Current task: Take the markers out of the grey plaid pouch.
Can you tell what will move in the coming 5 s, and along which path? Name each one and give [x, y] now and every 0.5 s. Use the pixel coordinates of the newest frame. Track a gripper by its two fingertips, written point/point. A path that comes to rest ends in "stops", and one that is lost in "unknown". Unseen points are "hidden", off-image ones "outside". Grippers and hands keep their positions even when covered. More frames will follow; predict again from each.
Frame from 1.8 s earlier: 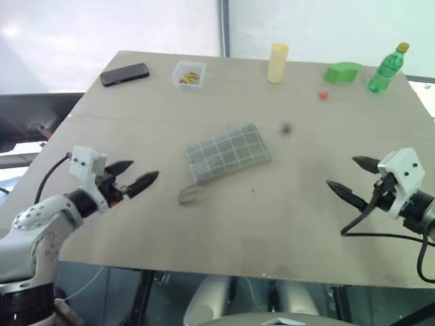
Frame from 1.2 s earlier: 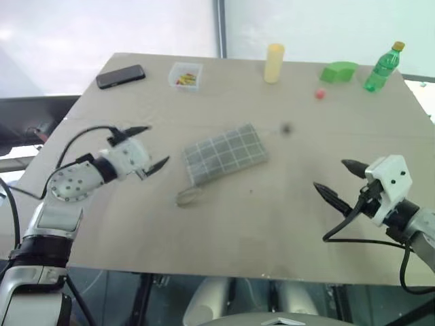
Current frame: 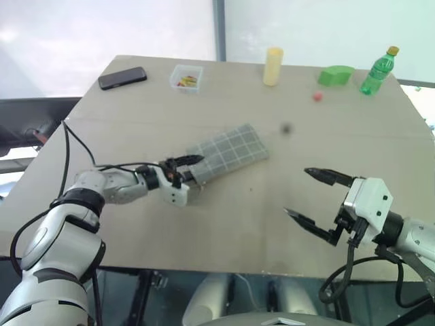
grey plaid pouch: [227, 153] [239, 134] [251, 113] [254, 119] [247, 126] [243, 139] [245, 142] [248, 143] [250, 144] stops
left gripper: [205, 158]/[201, 173] [212, 137]/[209, 144] [220, 109]/[219, 115] [221, 115]/[221, 121] [215, 123]/[214, 129] [215, 136]/[213, 141] [218, 139]/[216, 144] [221, 139]/[220, 145] [223, 141]/[223, 147] [224, 146]/[224, 153] [227, 145]/[226, 153]
right gripper: [304, 170]/[283, 209] [280, 156]/[262, 179] [251, 140]/[235, 145] [231, 137]/[225, 139] [282, 135]/[280, 138] [304, 151]/[302, 157] [291, 154]/[288, 159] [272, 152]/[269, 156] [253, 148]/[251, 151] [250, 143]/[244, 148] [250, 140]/[241, 146]

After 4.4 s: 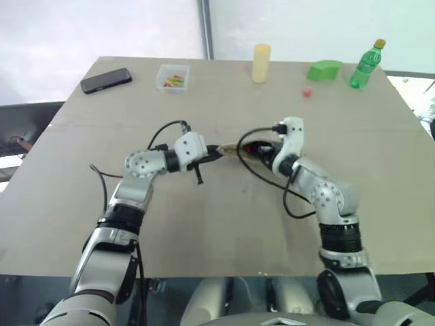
grey plaid pouch: [253, 147] [252, 145] [251, 144] [253, 140] [253, 138] [252, 139] [248, 139] [245, 138] [245, 140] [242, 139] [237, 139]
black marker with red cap: [258, 148] hidden hidden hidden hidden [324, 152] [295, 157] [282, 141] [279, 138] stops
left gripper: [224, 146]/[224, 153] [226, 146]/[226, 153] [228, 146]/[228, 153] [225, 142]/[226, 147] [222, 138]/[223, 142] [220, 137]/[222, 140] [217, 137]/[219, 140] [215, 135]/[217, 139] [215, 138]/[217, 143] [218, 142]/[218, 148] [220, 144]/[220, 151]
right gripper: [250, 143]/[245, 148] [250, 140]/[242, 147] [250, 138]/[240, 145] [249, 134]/[242, 139] [281, 134]/[277, 138] [318, 147]/[315, 152] [304, 161]/[289, 178] [267, 147]/[253, 162] [244, 139]/[238, 148] [240, 134]/[231, 142] [236, 131]/[224, 140]

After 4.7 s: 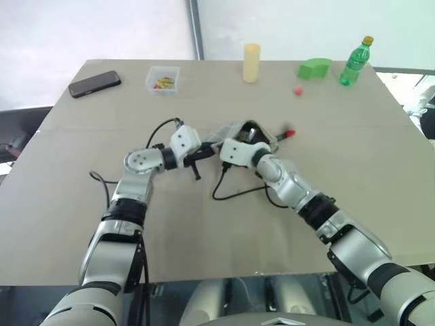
grey plaid pouch: [239, 138] [236, 140] [233, 142] [232, 143] [234, 143] [235, 139] [231, 142] [228, 142] [225, 141] [223, 143] [222, 143]
left gripper: [220, 142]/[220, 149] [221, 145]/[221, 152] [222, 149]/[222, 156] [223, 151]/[223, 158] [225, 150]/[225, 158] [217, 141]/[219, 150] [207, 144]/[207, 153] [207, 145]/[208, 154] [208, 146]/[209, 155] [208, 148]/[209, 157] [207, 150]/[207, 159]
right gripper: [237, 130]/[226, 139] [235, 132]/[224, 141] [234, 134]/[221, 142] [233, 136]/[221, 143] [235, 135]/[223, 143] [236, 130]/[227, 138] [235, 130]/[226, 141] [233, 131]/[223, 141] [230, 132]/[219, 141] [227, 135]/[216, 143] [224, 137]/[215, 145]

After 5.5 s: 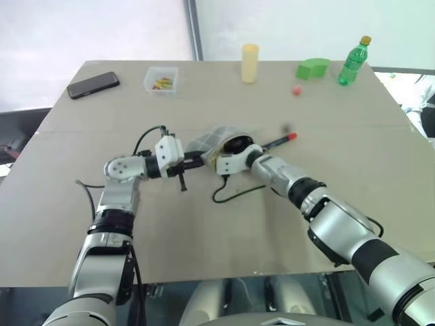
grey plaid pouch: [222, 145] [222, 146] [223, 148] [232, 141] [245, 147] [245, 146] [241, 144] [235, 126] [235, 132] [235, 132] [242, 146]
black marker with red cap: [279, 142] [279, 142] [271, 149] [259, 149] hidden hidden [264, 152] [262, 153] [264, 149] [264, 149] [263, 153]
left gripper: [207, 151]/[207, 160] [208, 153]/[208, 162] [209, 157]/[209, 165] [217, 147]/[217, 157] [213, 145]/[215, 152] [217, 143]/[220, 151] [221, 146]/[222, 154] [233, 130]/[230, 138] [222, 139]/[220, 145] [222, 139]/[220, 145] [226, 149]/[223, 156]
right gripper: [224, 139]/[215, 146] [225, 140]/[216, 147] [228, 141]/[217, 149] [237, 139]/[228, 146] [244, 138]/[241, 145] [247, 139]/[241, 145] [243, 139]/[235, 146] [237, 128]/[227, 135] [241, 129]/[230, 137] [241, 129]/[230, 137] [252, 143]/[239, 149]

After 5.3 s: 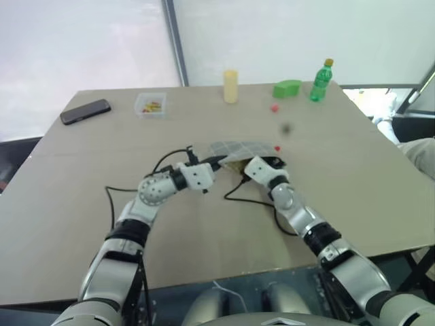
grey plaid pouch: [246, 154] [252, 169] [256, 184] [258, 194] [258, 193] [257, 191] [255, 189] [256, 192] [258, 196] [259, 196] [256, 185]
black marker with red cap: [262, 155] [268, 160] [275, 163] [280, 161] [282, 157] [282, 159] [282, 161] [281, 162] [281, 162] [281, 159] [279, 152]
left gripper: [228, 156]/[225, 162] [230, 168]/[229, 175] [231, 184]/[232, 191] [233, 196]/[235, 203] [233, 197]/[235, 203] [232, 194]/[233, 201] [230, 192]/[232, 200] [231, 194]/[232, 201] [227, 198]/[229, 206] [225, 200]/[228, 208] [224, 192]/[226, 198]
right gripper: [258, 151]/[244, 156] [268, 167]/[255, 172] [274, 183]/[263, 189] [276, 194]/[268, 200] [275, 191]/[267, 197] [274, 189]/[266, 195] [272, 187]/[265, 193] [274, 190]/[267, 196] [279, 195]/[272, 202] [281, 198]/[273, 206] [276, 188]/[269, 197]

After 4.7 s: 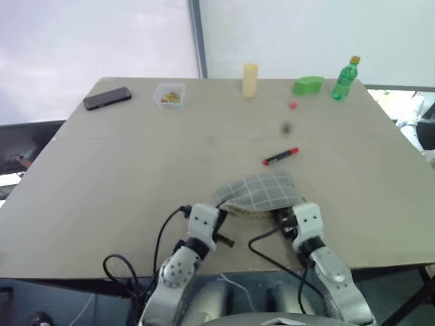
grey plaid pouch: [259, 194] [254, 179] [249, 165] [245, 151] [243, 142] [242, 151] [245, 147] [247, 148] [237, 142] [234, 144] [233, 149]
black marker with red cap: [281, 156] [277, 148] [271, 138] [271, 134] [272, 133] [270, 138] [270, 137] [268, 137] hidden [262, 117] [261, 102]
green highlighter marker: hidden hidden hidden hidden hidden hidden hidden [247, 143] [268, 123] [317, 169] [319, 172]
left gripper: [226, 201]/[228, 208] [221, 186]/[224, 192] [216, 170]/[220, 175] [212, 153]/[216, 157] [210, 143]/[214, 147] [213, 148]/[216, 155] [215, 149]/[218, 156] [217, 148]/[220, 156] [207, 140]/[210, 144] [203, 151]/[205, 155] [191, 166]/[204, 176]
right gripper: [280, 198]/[273, 206] [274, 182]/[266, 190] [268, 168]/[260, 175] [264, 153]/[256, 161] [258, 144]/[250, 153] [245, 145]/[239, 155] [246, 137]/[237, 147] [246, 140]/[241, 145] [269, 117]/[262, 125] [319, 162]/[313, 173] [323, 167]/[300, 184]

